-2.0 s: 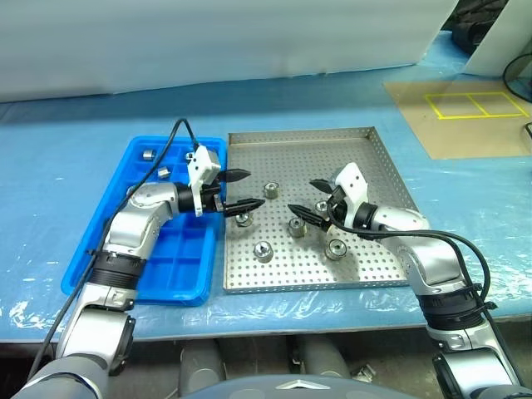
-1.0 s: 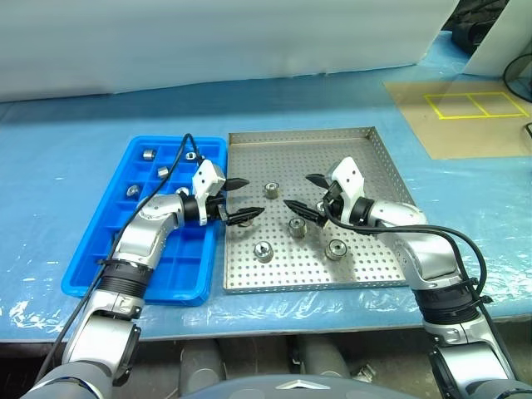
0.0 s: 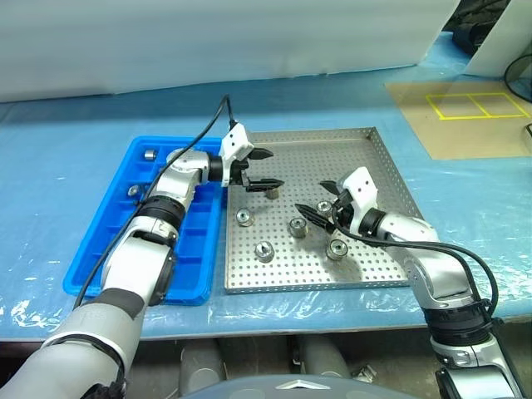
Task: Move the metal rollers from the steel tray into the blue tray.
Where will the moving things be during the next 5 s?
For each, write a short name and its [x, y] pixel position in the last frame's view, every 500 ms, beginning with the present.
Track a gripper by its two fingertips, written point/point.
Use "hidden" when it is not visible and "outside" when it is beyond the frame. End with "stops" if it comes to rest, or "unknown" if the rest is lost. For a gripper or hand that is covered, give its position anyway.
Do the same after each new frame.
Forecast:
metal roller: [272, 191] [268, 191] [267, 191] [259, 188] [239, 180] [220, 171] [182, 173] [148, 198] [127, 216] stops
metal roller: [298, 227] [295, 227] [293, 227] [293, 227] [294, 227] [295, 228] [303, 230] [313, 232] [317, 233] [314, 232] [310, 229]
metal roller: [244, 217] [241, 218] [239, 219] [240, 218] [241, 218] [242, 218] [249, 217] [260, 217] [265, 216] [263, 216] [258, 214]
metal roller: [264, 252] [261, 252] [260, 252] [260, 252] [261, 252] [262, 253] [269, 253] [278, 253] [281, 253] [279, 252] [274, 250]
left gripper: [274, 154]/[284, 183] [274, 166]/[285, 192] [272, 180]/[279, 201] [265, 182]/[271, 199] [247, 173]/[251, 190] [228, 165]/[231, 182] [191, 164]/[197, 182] [155, 189]/[165, 205] [134, 207]/[146, 221] [135, 214]/[147, 229] [134, 200]/[153, 221]
right gripper: [319, 183]/[294, 204] [324, 185]/[298, 206] [326, 186]/[300, 206] [320, 180]/[293, 201] [300, 165]/[277, 189] [280, 150]/[260, 178] [247, 151]/[234, 183] [208, 162]/[202, 199] [201, 172]/[199, 209] [205, 170]/[200, 207] [210, 168]/[205, 203]

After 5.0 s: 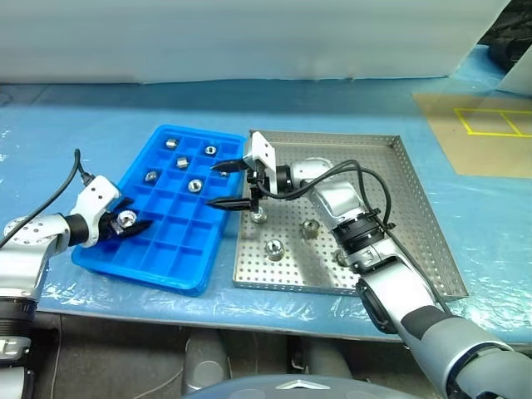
metal roller: [126, 219] [124, 222] hidden [101, 240] [98, 245] [97, 246] [95, 248] [105, 240] [121, 224] [123, 222] hidden
metal roller: [310, 229] [309, 229] [298, 227] [291, 225] [288, 226] [284, 224] [270, 203] [213, 187] [158, 199] [142, 210] [151, 200]
metal roller: hidden [336, 214] [325, 210] [316, 208] [313, 207] [313, 207] [313, 208] [322, 209] [336, 214] hidden hidden
metal roller: [258, 214] [256, 214] [244, 216] [237, 218] [234, 219] [233, 219] [232, 219] [240, 218] [255, 215] stops
metal roller: [274, 250] [274, 250] [263, 250] [258, 251] [256, 252] [256, 252] [255, 253] [261, 254] [274, 251] stops
metal roller: [344, 257] [347, 256] [336, 250] [329, 246] [327, 246] [327, 246] [327, 247] [334, 250] [347, 256] stops
left gripper: [134, 200]/[153, 221] [192, 164]/[205, 188] [270, 177]/[272, 204] [296, 207]/[296, 234] [300, 215]/[301, 241] [293, 217]/[293, 235] [280, 199]/[280, 215] [221, 179]/[224, 197] [165, 191]/[173, 205] [149, 203]/[157, 216] [156, 192]/[166, 205]
right gripper: [210, 168]/[205, 203] [244, 160]/[234, 192] [318, 155]/[298, 180] [335, 168]/[311, 190] [342, 171]/[316, 192] [339, 170]/[313, 192] [326, 164]/[301, 187] [293, 140]/[275, 166] [240, 152]/[233, 184] [206, 171]/[206, 207] [203, 173]/[203, 210]

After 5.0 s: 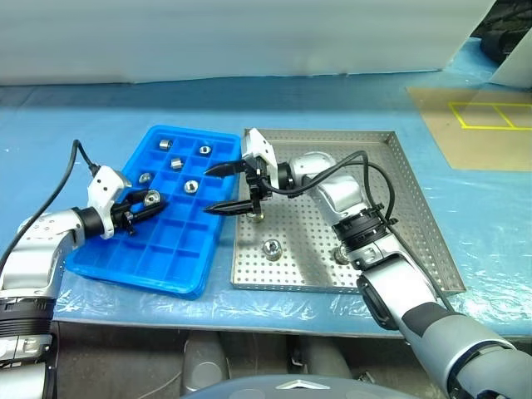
metal roller: hidden hidden hidden [116, 224] [101, 240] [75, 264] [66, 274] [68, 273] [74, 269] [93, 250] [117, 231]
metal roller: [152, 199] [157, 199] [160, 199] hidden hidden [116, 232] [107, 240] [110, 239] [115, 235] [133, 222] [157, 208]
metal roller: hidden hidden hidden [334, 211] [321, 207] [300, 200] [294, 200] [294, 200] [282, 193] [234, 170] [182, 157]
metal roller: [272, 249] [273, 249] [273, 249] [272, 249] [260, 251] [244, 252] [240, 255] [242, 254] [246, 254] [258, 253] [274, 253]
metal roller: [343, 255] [343, 255] [345, 255] [344, 253] [332, 247] [311, 238] [307, 238] [309, 238] [314, 239] [328, 246] [348, 255]
left gripper: [156, 191]/[167, 204] [161, 192]/[171, 204] [161, 183]/[181, 203] [229, 160]/[246, 184] [288, 170]/[301, 196] [316, 186]/[329, 212] [304, 185]/[317, 210] [298, 190]/[309, 212] [286, 185]/[294, 202] [240, 162]/[247, 181] [190, 148]/[196, 169]
right gripper: [204, 173]/[203, 209] [209, 172]/[207, 207] [214, 169]/[210, 204] [284, 147]/[269, 177] [345, 150]/[319, 173] [380, 169]/[345, 188] [379, 170]/[344, 188] [374, 169]/[340, 187] [354, 165]/[324, 186] [291, 151]/[272, 181] [226, 146]/[219, 184]

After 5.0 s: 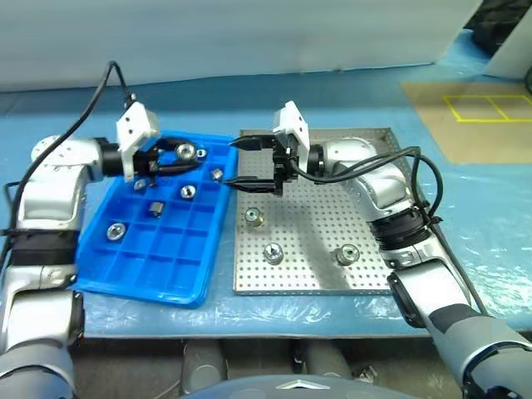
metal roller: [116, 232] [130, 218] [136, 214] [137, 213] hidden hidden hidden hidden hidden hidden [122, 221]
metal roller: [156, 209] [169, 200] [175, 197] [176, 195] [175, 196] hidden [160, 200] hidden hidden hidden [164, 200]
metal roller: [185, 152] [145, 211] [129, 237] [145, 251] [145, 252] [132, 261] stops
metal roller: [254, 217] [263, 215] [268, 214] [269, 214] [267, 213] [255, 213] [253, 212] [253, 211] [253, 211] [247, 199] [190, 190]
metal roller: [274, 254] [281, 252] [285, 253] [285, 252] [283, 249] [273, 249] stops
left gripper: [193, 143]/[199, 165] [152, 203]/[162, 221] [137, 229]/[148, 244] [145, 228]/[161, 250] [195, 182]/[211, 209] [222, 204]/[232, 230] [222, 207]/[232, 233] [220, 206]/[230, 232] [219, 205]/[229, 232] [206, 197]/[215, 224] [160, 174]/[175, 200]
right gripper: [229, 144]/[221, 182] [191, 169]/[193, 209] [163, 178]/[167, 217] [175, 177]/[176, 214] [218, 161]/[218, 196] [261, 186]/[253, 215] [254, 196]/[246, 222] [252, 199]/[244, 220] [249, 202]/[243, 218] [243, 193]/[236, 208] [183, 181]/[178, 199]

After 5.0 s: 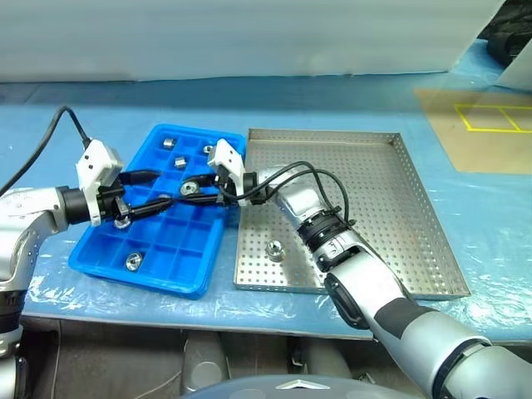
metal roller: [122, 221] [125, 219] hidden hidden [105, 232] hidden hidden hidden hidden [108, 232] [128, 218]
metal roller: [164, 200] [165, 199] [167, 199] hidden hidden [148, 207] [146, 208] [146, 208] [147, 208] hidden [168, 199]
metal roller: [134, 262] [136, 259] [138, 258] [132, 263] hidden [120, 272] [118, 273] [118, 273] [119, 273] [122, 271] [138, 259]
metal roller: [190, 190] [209, 200] [211, 210] [204, 214] hidden hidden hidden hidden hidden [194, 217] hidden
metal roller: [275, 251] [276, 250] [277, 250] [270, 250] [262, 249] [263, 249] [262, 249] [264, 244] [267, 235] [249, 217] [201, 226]
metal roller: hidden hidden hidden [344, 253] [334, 248] hidden hidden hidden [335, 249] [333, 249] hidden
left gripper: [160, 174]/[175, 200] [162, 180]/[180, 205] [182, 183]/[196, 209] [230, 199]/[239, 226] [255, 230]/[256, 261] [236, 231]/[237, 263] [234, 225]/[236, 257] [233, 224]/[237, 254] [223, 218]/[227, 249] [180, 205]/[187, 235] [143, 218]/[156, 249]
right gripper: [183, 181]/[178, 199] [205, 192]/[200, 209] [215, 183]/[211, 206] [280, 206]/[275, 234] [278, 215]/[270, 241] [267, 231]/[260, 256] [265, 231]/[259, 259] [263, 234]/[258, 254] [264, 226]/[260, 246] [246, 208]/[243, 228] [196, 217]/[196, 239]

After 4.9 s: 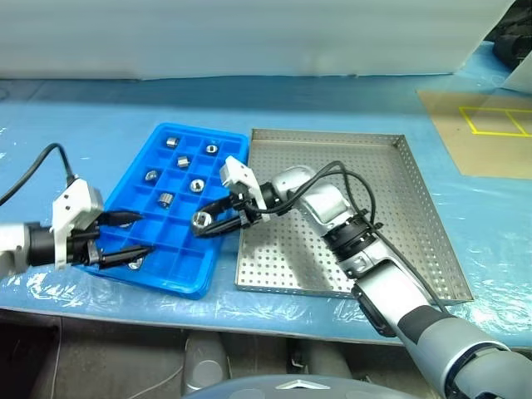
metal roller: [125, 220] [138, 211] hidden hidden [100, 239] [100, 241] hidden hidden hidden [141, 210] [144, 208]
metal roller: [165, 199] [177, 195] hidden hidden hidden hidden hidden hidden hidden [180, 195] [182, 192]
metal roller: [136, 260] [146, 252] [141, 256] [125, 268] hidden hidden hidden hidden [123, 274] [149, 251] [151, 249]
metal roller: [202, 221] [197, 243] [194, 256] [184, 267] [174, 273] [175, 275] [174, 276] [172, 277] [182, 271] [204, 259] [205, 256]
metal roller: hidden hidden hidden [339, 251] [330, 244] [330, 246] [315, 228] [300, 211] [243, 209] [182, 230] [188, 226]
left gripper: [143, 216]/[155, 248] [144, 224]/[160, 256] [188, 217]/[198, 248] [247, 210]/[249, 242] [274, 222]/[269, 254] [273, 228]/[269, 259] [265, 222]/[262, 253] [257, 217]/[256, 248] [204, 201]/[212, 232] [126, 212]/[149, 243] [149, 204]/[168, 234]
right gripper: [197, 212]/[196, 234] [192, 235]/[193, 257] [236, 224]/[234, 245] [290, 209]/[283, 230] [319, 230]/[305, 249] [328, 234]/[312, 250] [310, 216]/[296, 232] [291, 198]/[281, 213] [230, 198]/[225, 216] [161, 223]/[165, 244] [170, 217]/[173, 239]

